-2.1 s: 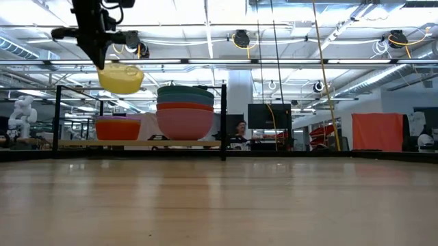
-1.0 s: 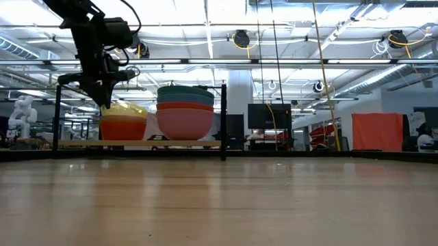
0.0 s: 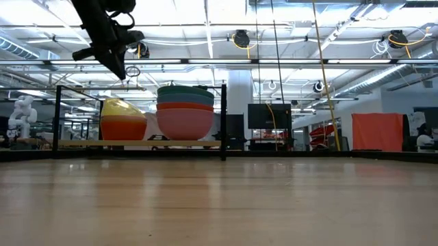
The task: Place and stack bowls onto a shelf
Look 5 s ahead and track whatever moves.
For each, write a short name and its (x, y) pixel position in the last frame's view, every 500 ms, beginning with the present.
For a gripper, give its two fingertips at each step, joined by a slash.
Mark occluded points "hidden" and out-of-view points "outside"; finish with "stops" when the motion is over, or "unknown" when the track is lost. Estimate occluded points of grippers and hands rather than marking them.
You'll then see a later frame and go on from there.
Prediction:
small yellow bowl: (123, 115) (124, 116) (124, 119) (124, 122) stops
robot's left gripper: (126, 79)/(127, 79) (110, 100)/(110, 100) (125, 90)/(125, 90) (123, 96)/(123, 96) (129, 111)/(129, 111) (144, 45)/(144, 45) outside outside (17, 1)/(17, 1) outside outside

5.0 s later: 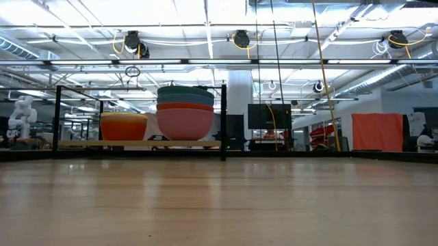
robot's left gripper: outside (38, 10)/(39, 9) (95, 38)/(95, 38) (110, 59)/(110, 59) (112, 78)/(113, 78) (115, 83)/(115, 83) stops
robot's right gripper: outside (371, 5)/(371, 5) (351, 16)/(351, 16) (338, 38)/(338, 38) (333, 51)/(333, 51) stops

